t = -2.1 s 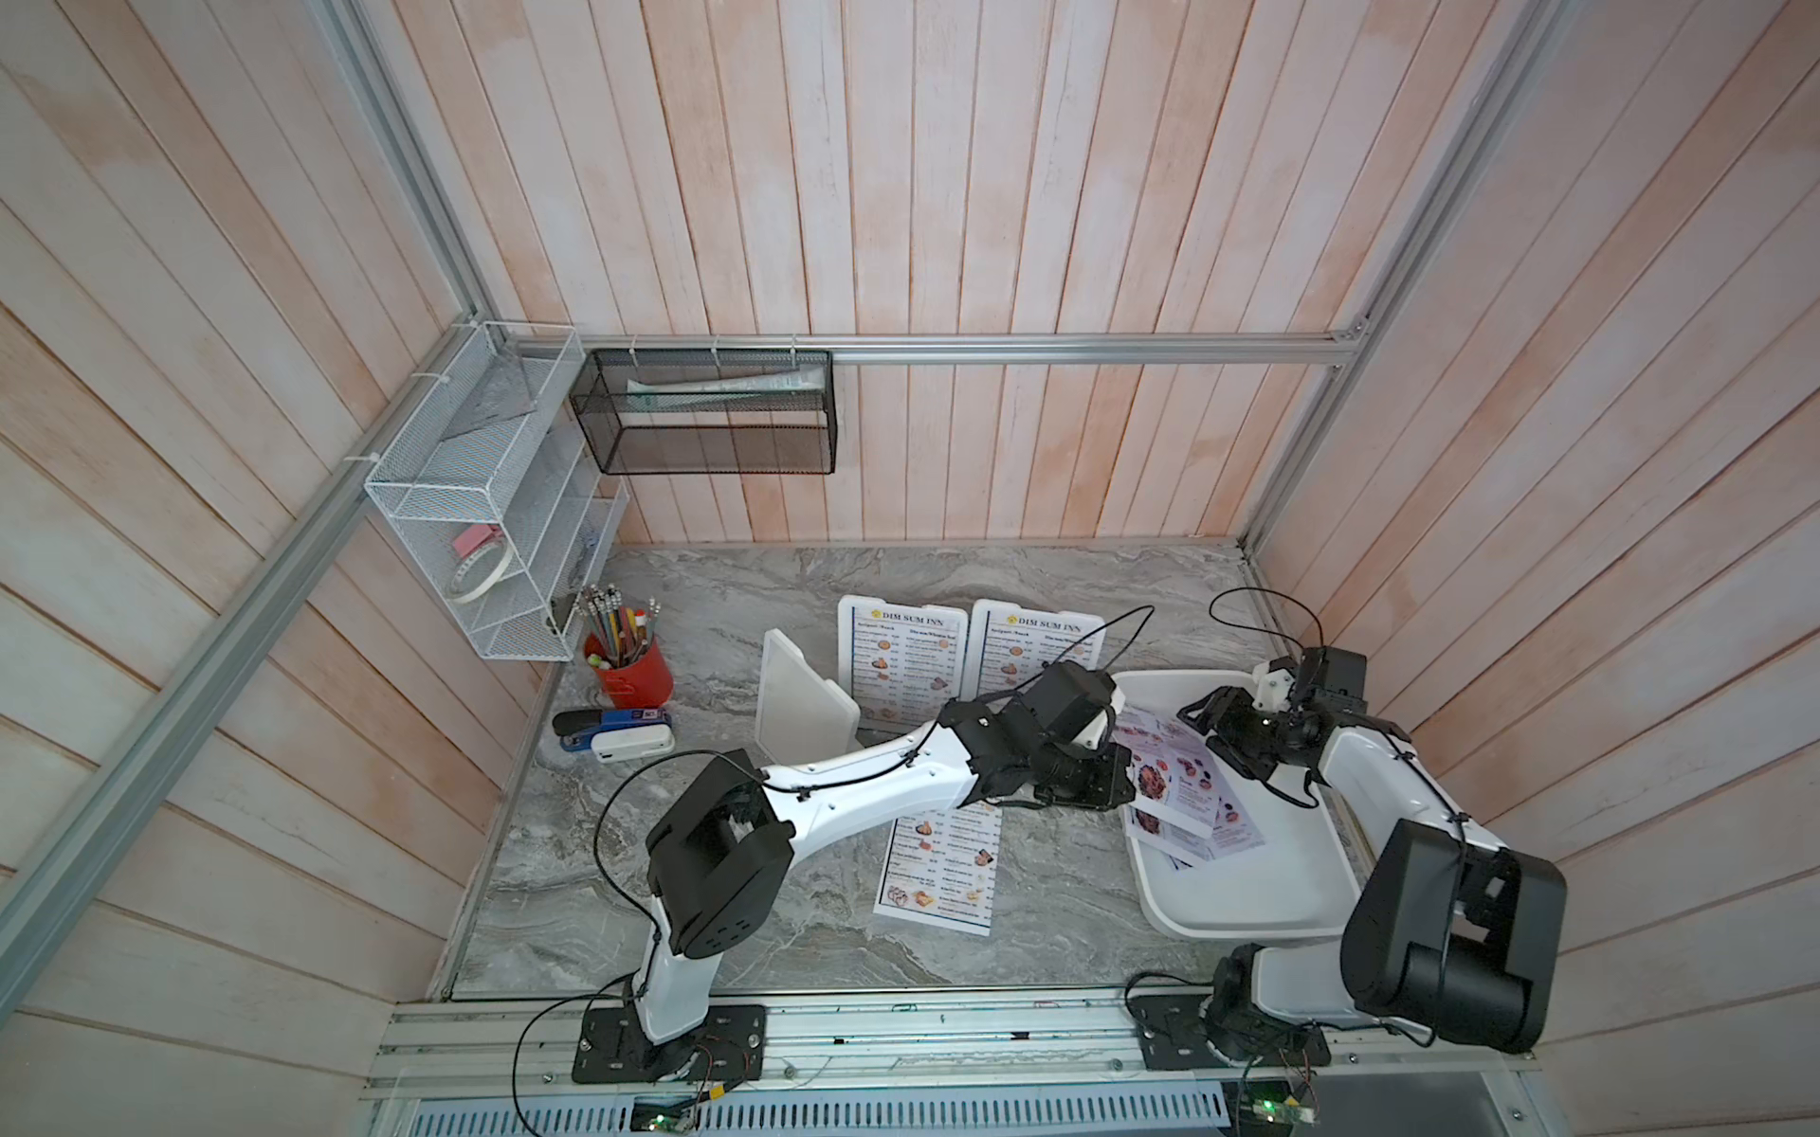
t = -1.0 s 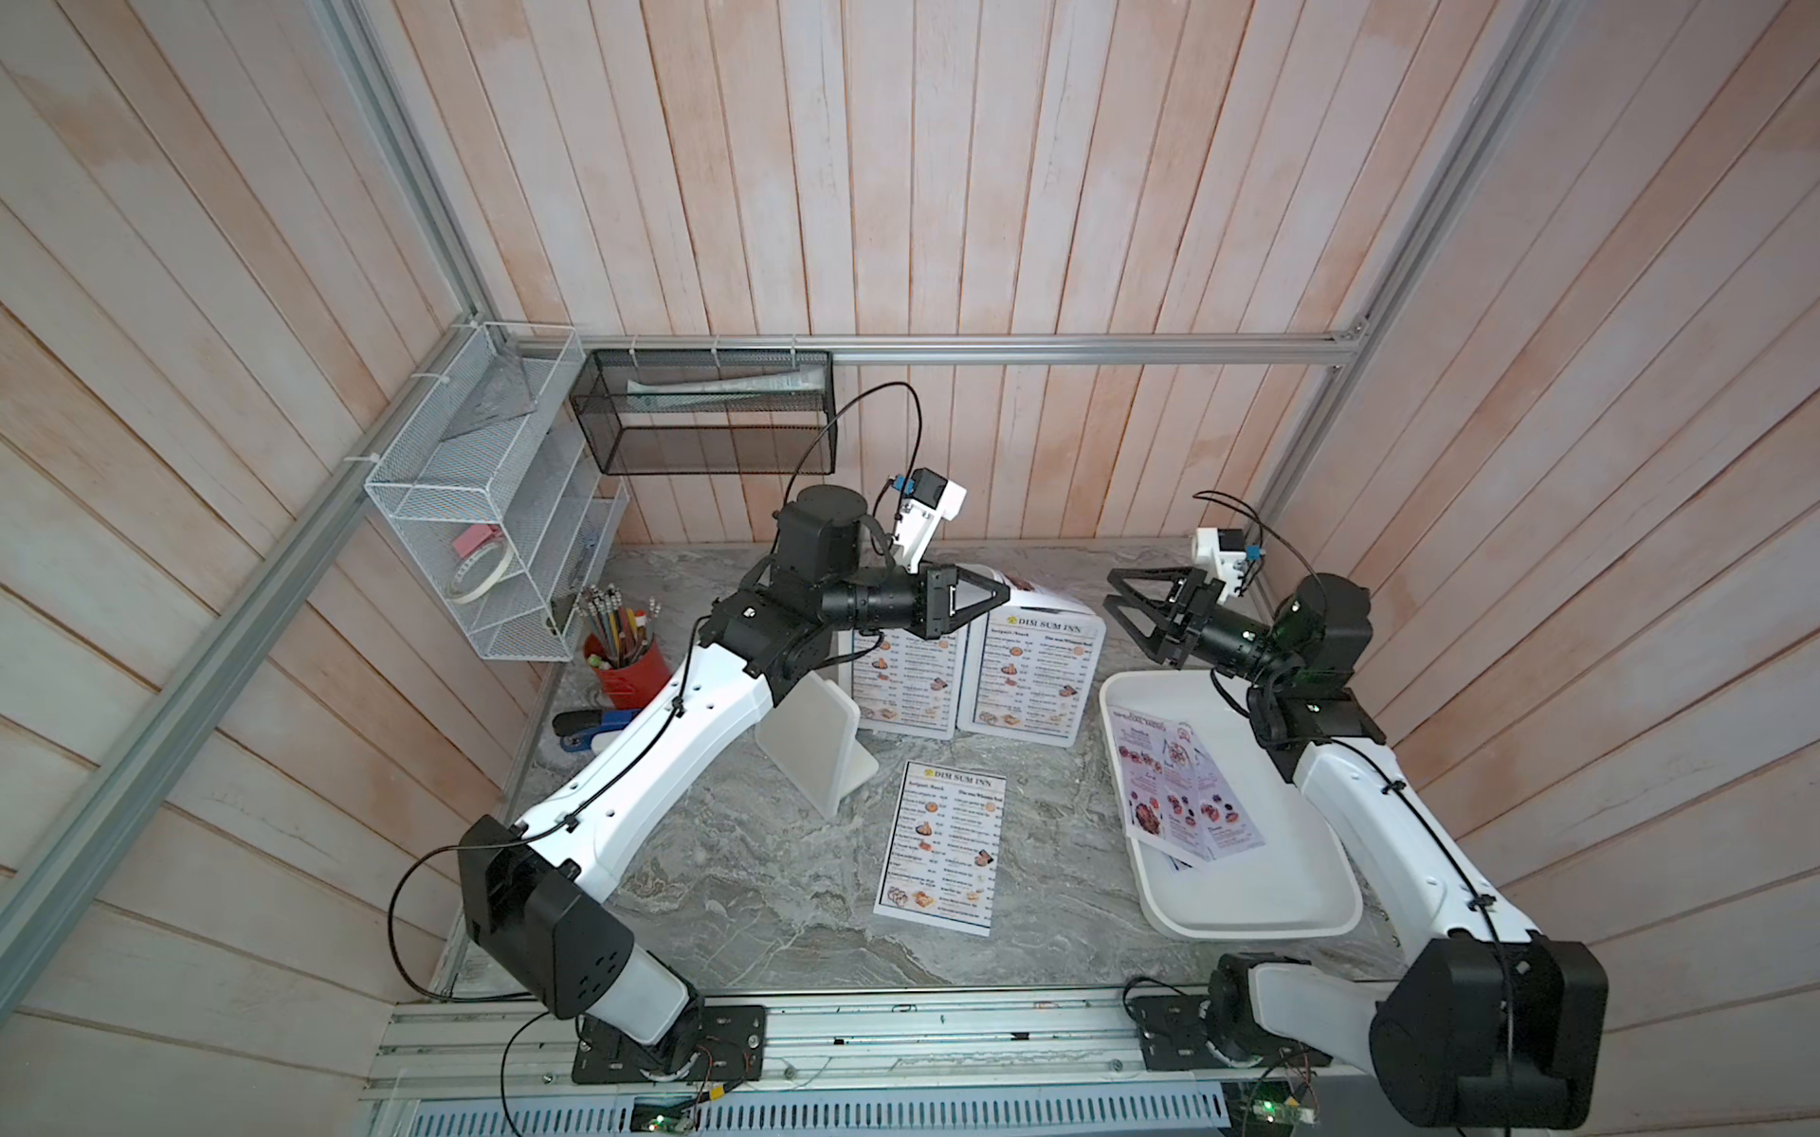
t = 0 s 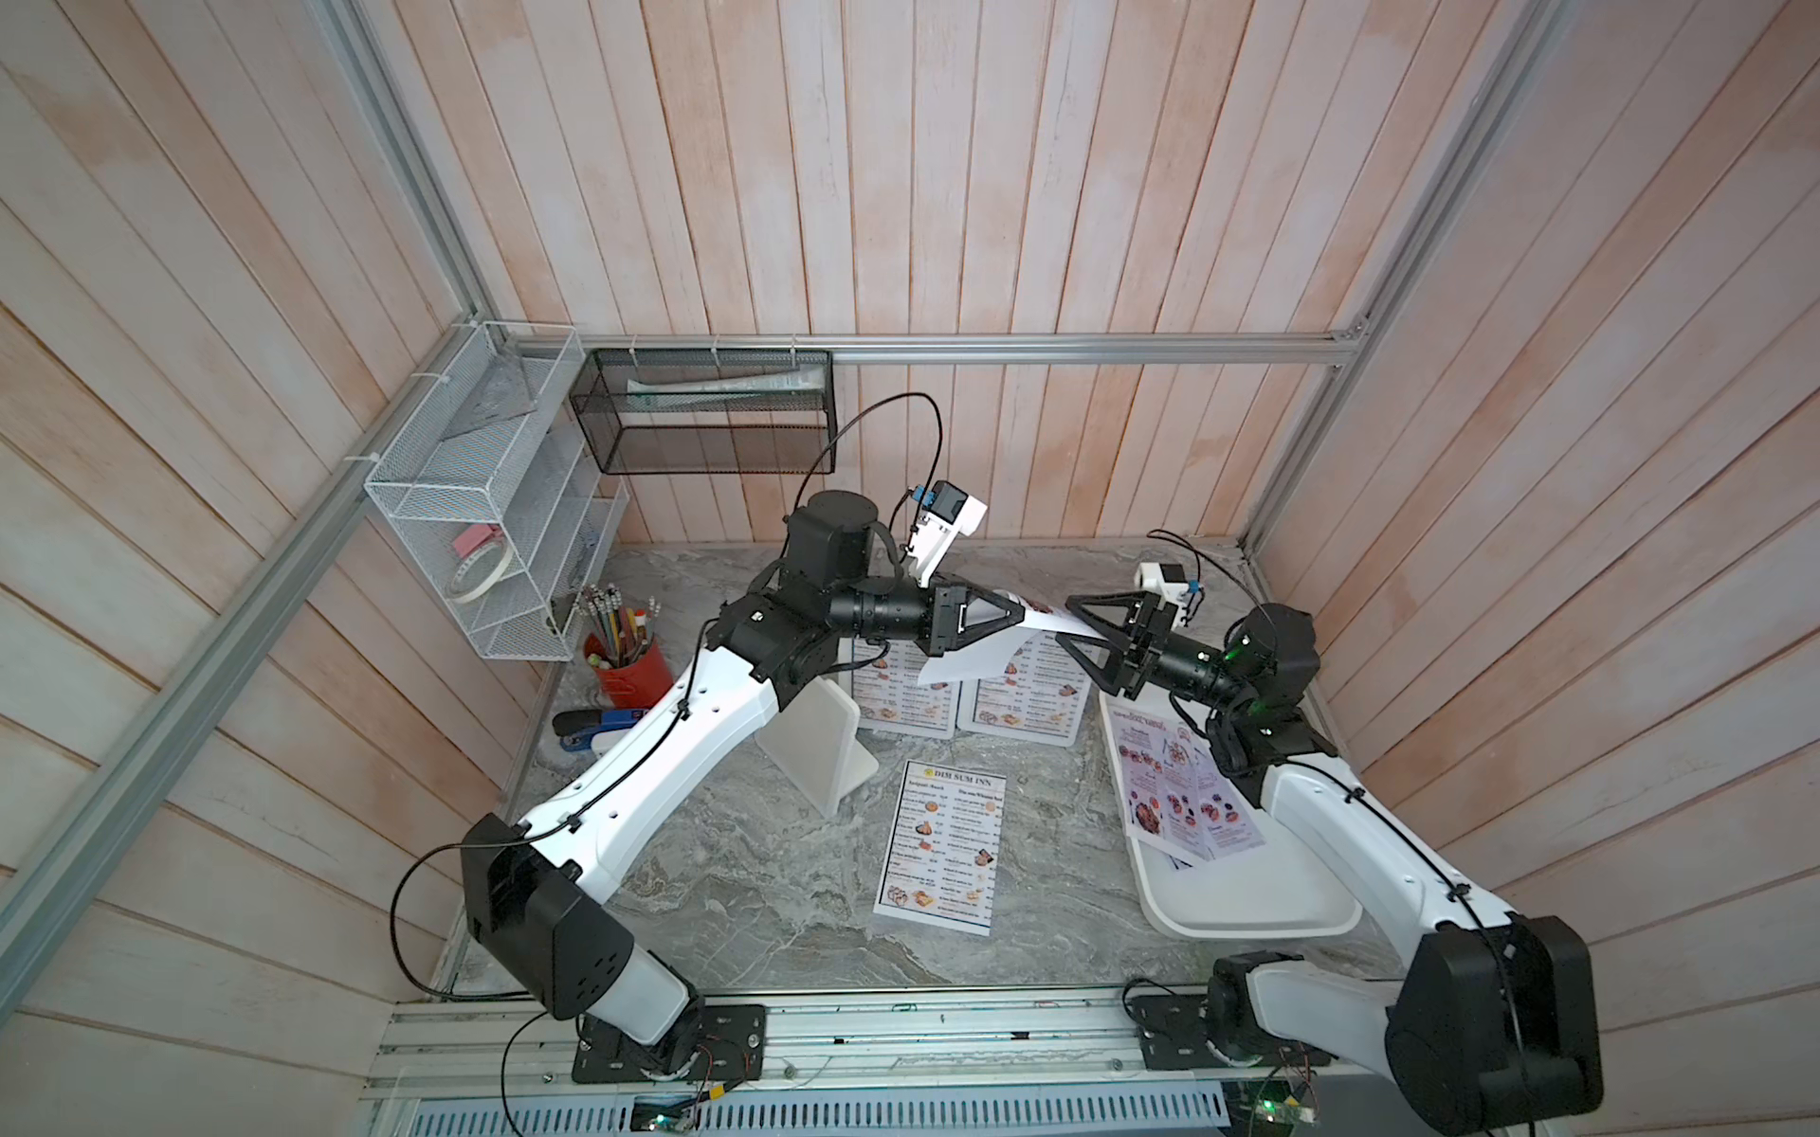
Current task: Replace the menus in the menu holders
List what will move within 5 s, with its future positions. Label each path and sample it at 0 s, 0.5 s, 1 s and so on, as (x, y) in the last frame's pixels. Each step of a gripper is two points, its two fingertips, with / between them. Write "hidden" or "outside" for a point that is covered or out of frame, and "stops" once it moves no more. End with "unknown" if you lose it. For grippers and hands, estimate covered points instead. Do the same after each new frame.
pink menu sheet: (1010, 634) (1044, 637) (1052, 651) (1050, 651) (1048, 651) (1046, 641) (998, 585) (914, 572) (876, 587) (871, 600) (866, 614)
robot's left gripper: (1022, 615)/(1023, 615) (1037, 643)/(1037, 643) (1019, 685)/(1019, 685) (1002, 709)/(1003, 709) (994, 703)/(994, 703) (981, 694)/(988, 697) (847, 634)/(878, 630) (747, 718)/(773, 707) (748, 676)/(773, 668) (739, 662)/(764, 653) (731, 667)/(758, 657)
robot's right gripper: (1069, 602)/(1059, 634) (1074, 598)/(1060, 629) (1107, 585)/(1090, 610) (1123, 580)/(1106, 599) (1099, 608)/(1088, 620) (1085, 606)/(1085, 606) (1060, 554)/(1060, 554) (925, 555)/(925, 555) (895, 567)/(895, 567) (895, 573)/(895, 573) (885, 590)/(885, 590)

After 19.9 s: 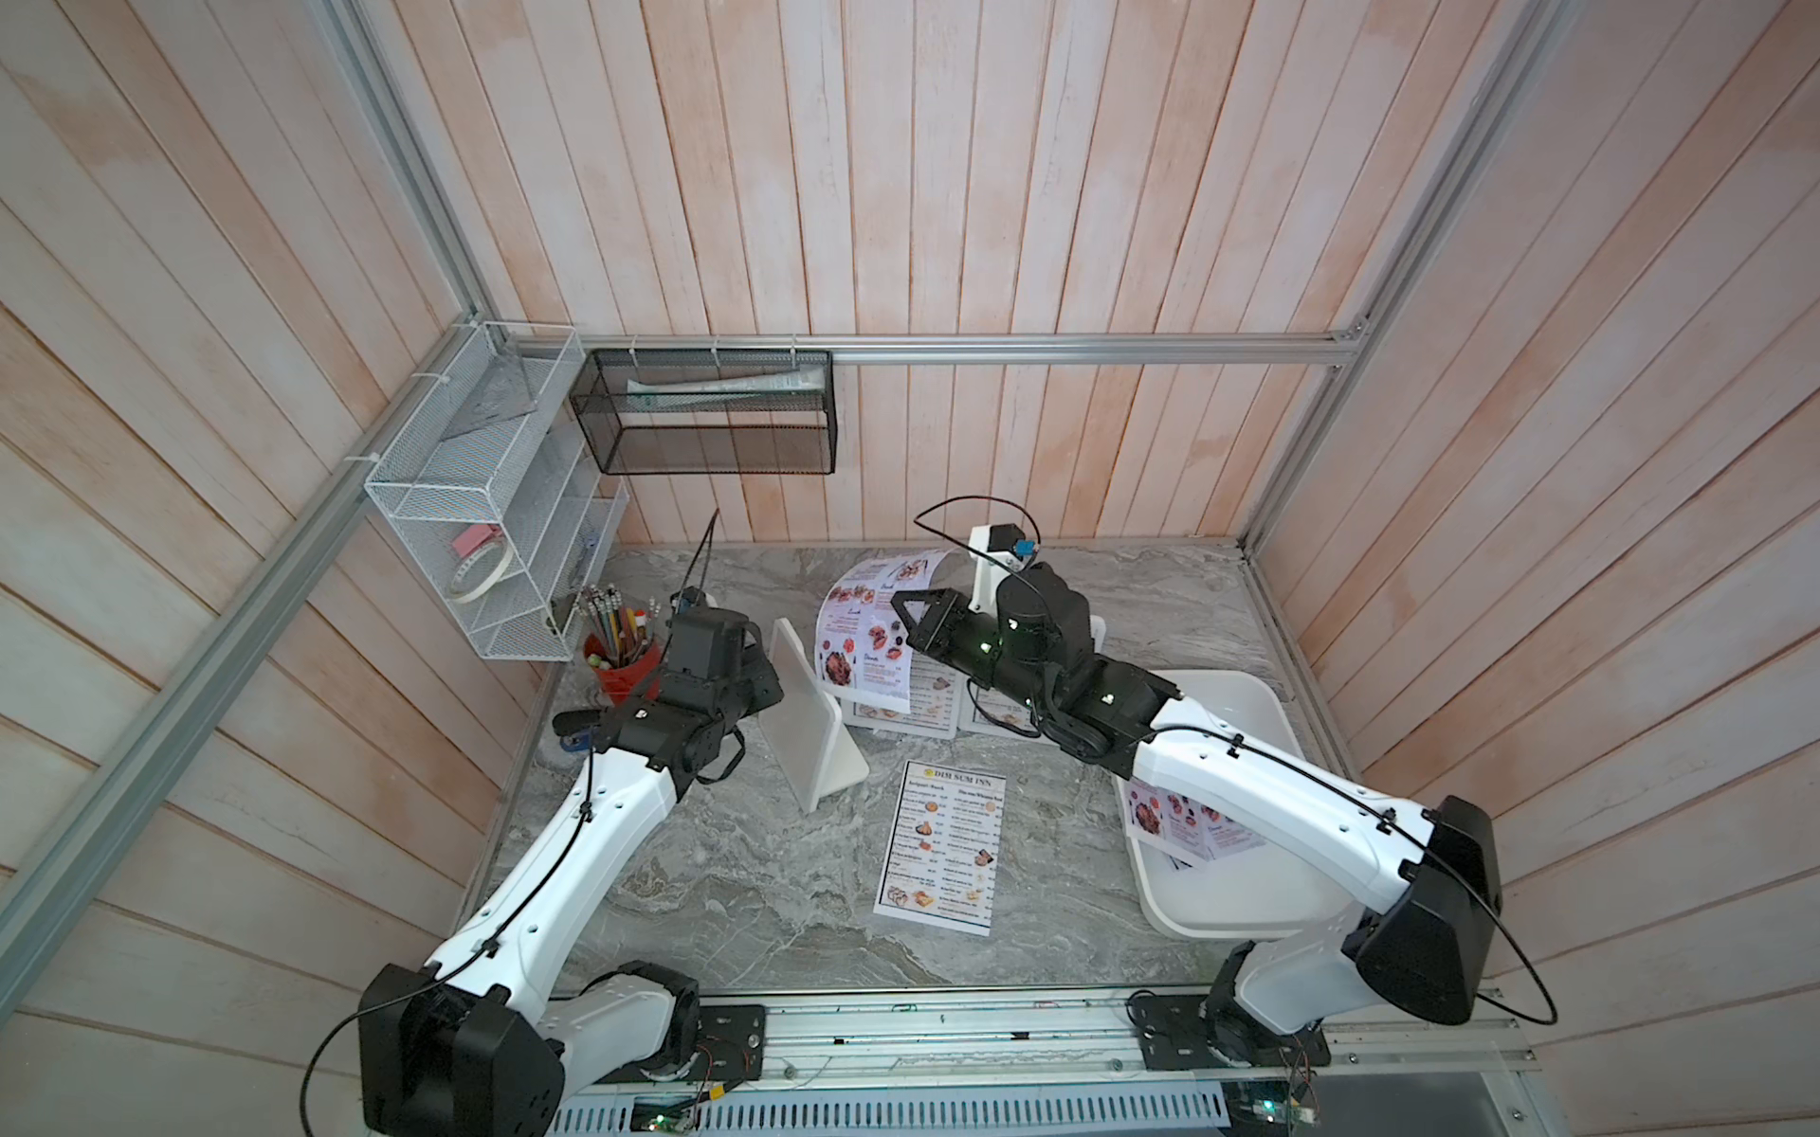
robot's right gripper: (896, 597)/(896, 597) (893, 596)/(893, 596) (894, 592)/(894, 592) (890, 596)/(890, 596) (893, 594)/(893, 594) (891, 600)/(891, 600) (898, 596)/(898, 596) (899, 596)/(899, 596) (894, 599)/(894, 599) (875, 599)/(875, 599) (846, 595)/(846, 595)

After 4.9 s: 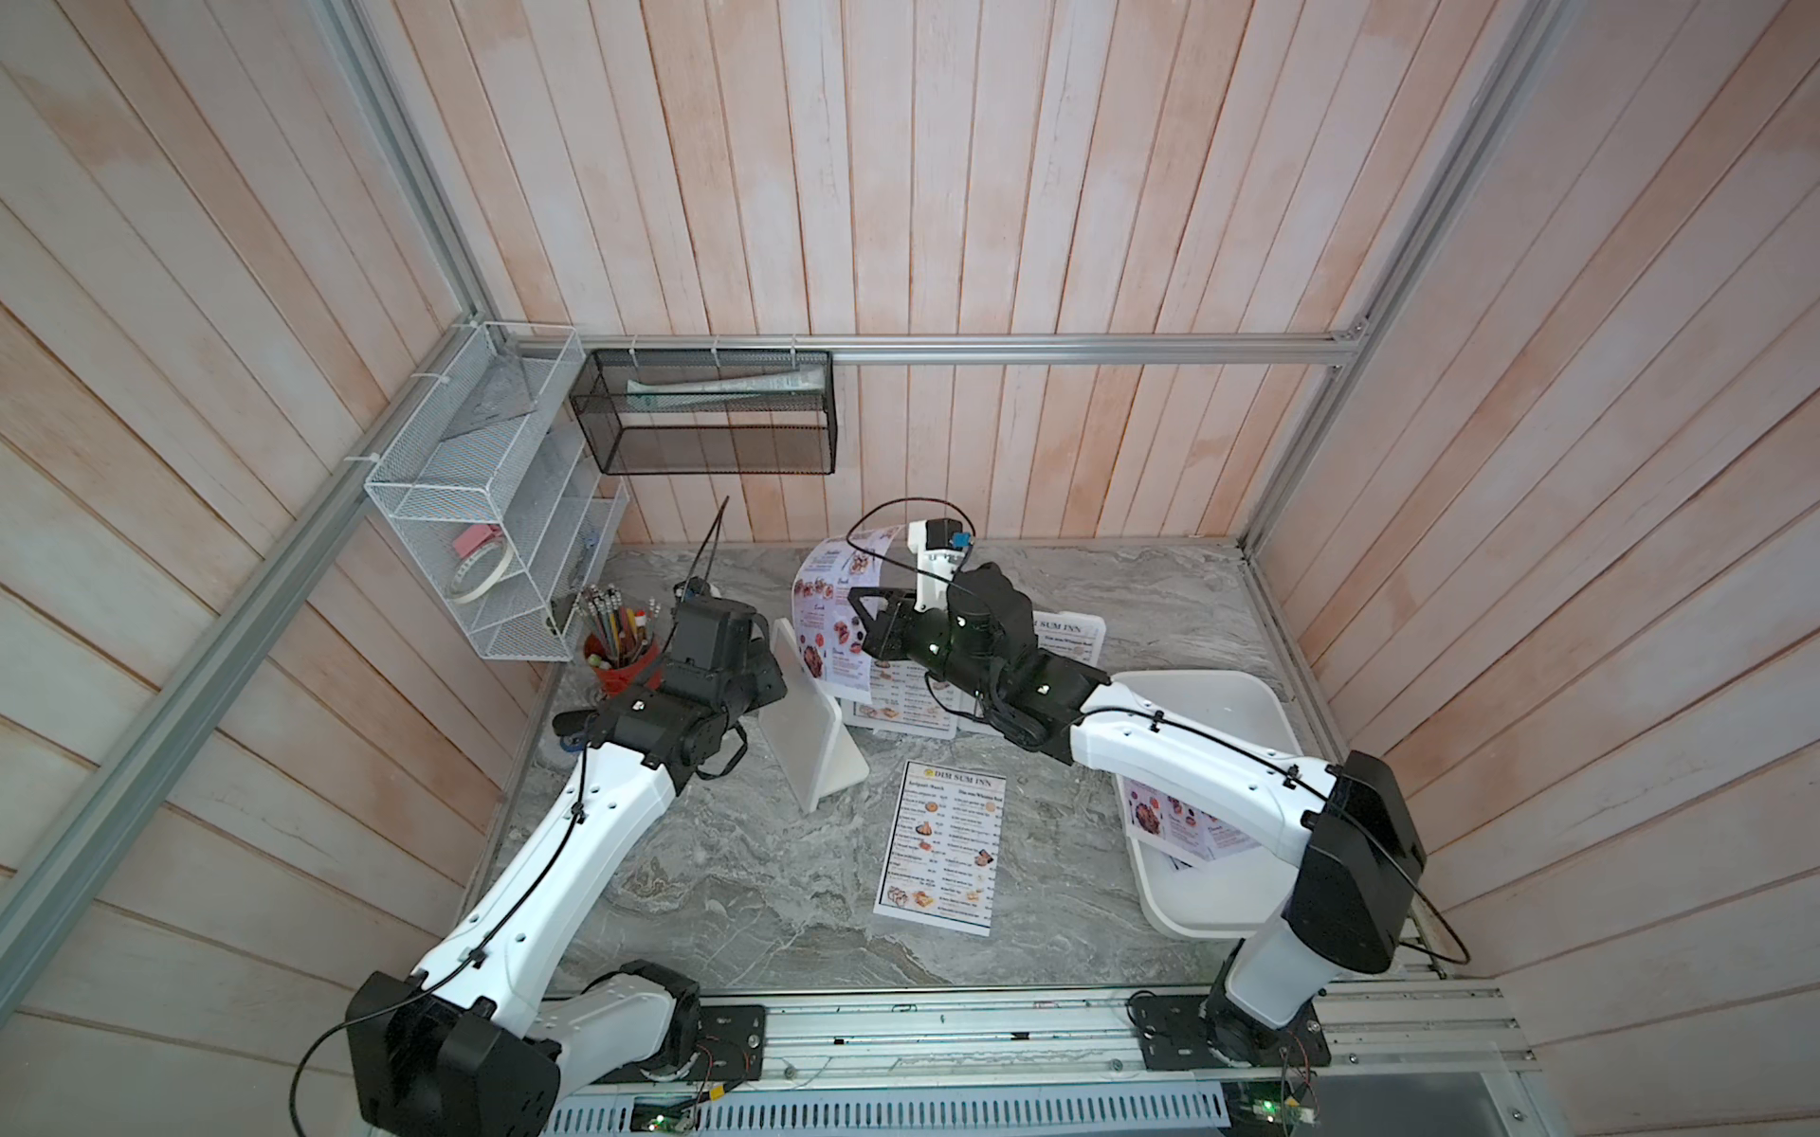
robot's right gripper: (852, 593)/(852, 593) (836, 590)/(836, 590) (825, 601)/(825, 601) (817, 599)/(817, 599) (811, 604)/(811, 604) (812, 615)/(812, 615) (817, 623)/(817, 623) (817, 618)/(817, 618) (823, 624)/(823, 624) (819, 633)/(819, 633) (813, 639)/(815, 638)

